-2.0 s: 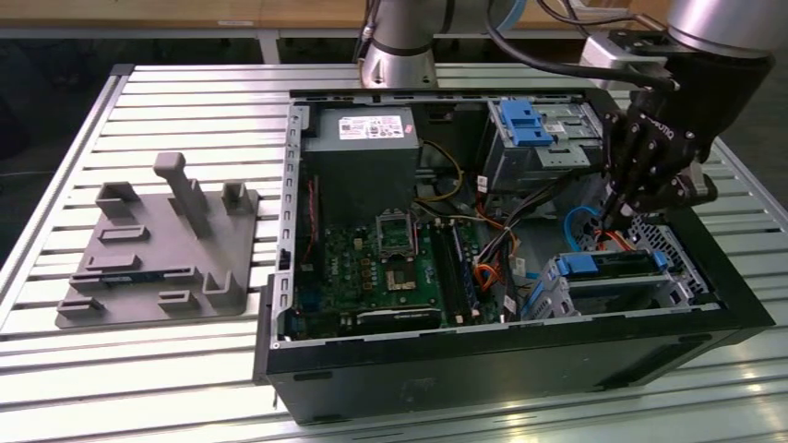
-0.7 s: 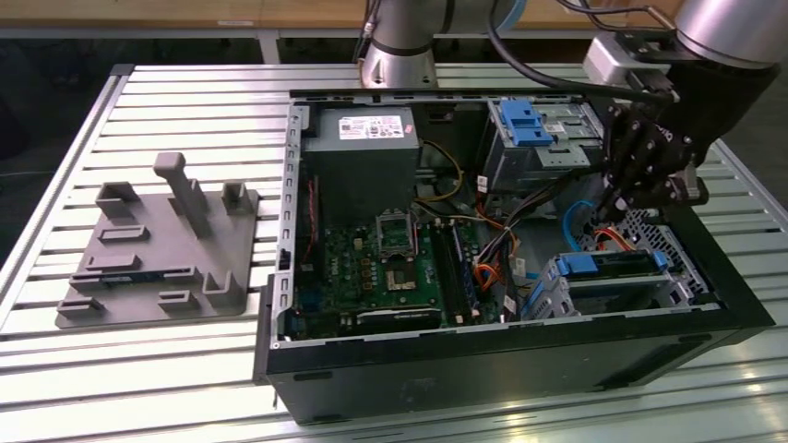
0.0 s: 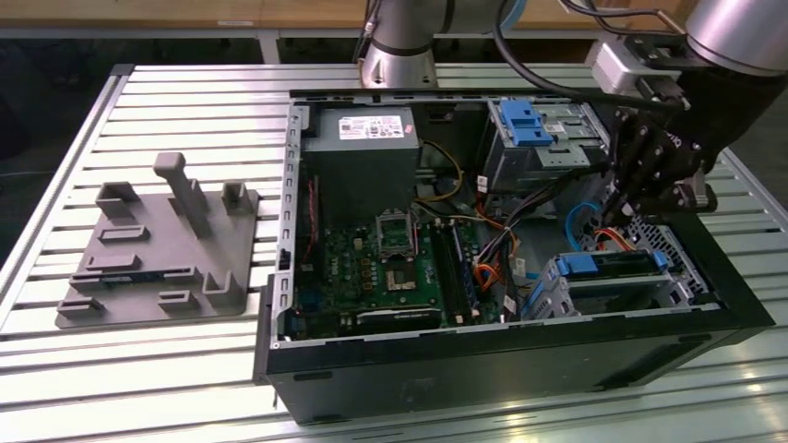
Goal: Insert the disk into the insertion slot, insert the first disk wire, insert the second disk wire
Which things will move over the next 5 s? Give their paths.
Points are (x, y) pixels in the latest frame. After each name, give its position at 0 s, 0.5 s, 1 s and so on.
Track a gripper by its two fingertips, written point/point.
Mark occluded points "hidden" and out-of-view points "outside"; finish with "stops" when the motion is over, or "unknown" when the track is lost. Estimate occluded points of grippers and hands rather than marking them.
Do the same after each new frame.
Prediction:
gripper: (610, 220)/(613, 225) (614, 227)/(617, 232) (617, 236)/(620, 241) (617, 237)/(620, 243) (618, 238)/(620, 243) (618, 241)/(621, 246) (619, 244)/(622, 249) stops

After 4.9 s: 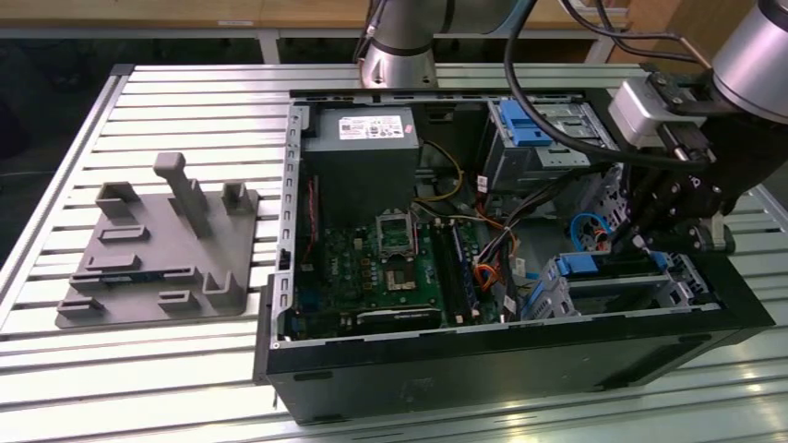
gripper: (620, 248)/(623, 253) (621, 249)/(623, 255) (621, 251)/(624, 256) (620, 252)/(623, 257) (619, 254)/(621, 259) (617, 256)/(620, 261) (616, 257)/(618, 263) (618, 246)/(626, 263) (627, 234)/(635, 251) (637, 215)/(646, 233) (650, 199)/(654, 206)

